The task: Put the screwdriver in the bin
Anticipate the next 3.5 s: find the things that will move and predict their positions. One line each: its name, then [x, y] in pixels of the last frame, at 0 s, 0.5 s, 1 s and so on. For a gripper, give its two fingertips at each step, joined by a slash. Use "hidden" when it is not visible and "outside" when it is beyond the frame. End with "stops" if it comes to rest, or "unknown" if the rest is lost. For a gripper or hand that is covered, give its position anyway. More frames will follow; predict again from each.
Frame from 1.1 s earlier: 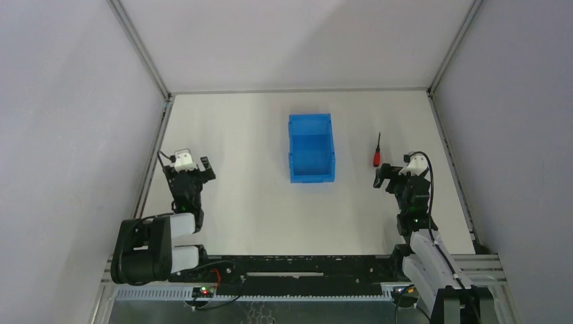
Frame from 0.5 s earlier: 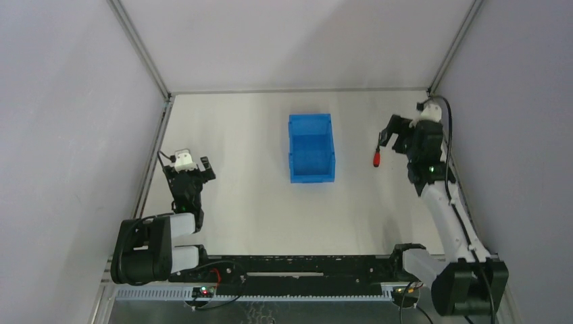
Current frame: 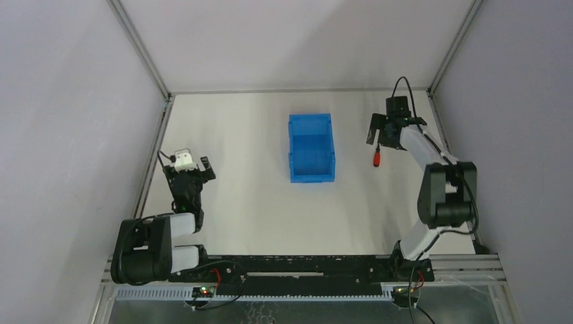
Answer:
red-handled screwdriver: [377, 151] [377, 151] [381, 145] [361, 133] [322, 138] [311, 147] [314, 153] [317, 152]
right gripper: [369, 142]/[403, 148] [372, 155]/[388, 159] [377, 149]/[385, 150] [357, 138]/[365, 137] [321, 144]/[329, 142] [311, 154]/[319, 151] [311, 147]/[332, 144] [317, 133]/[347, 134]

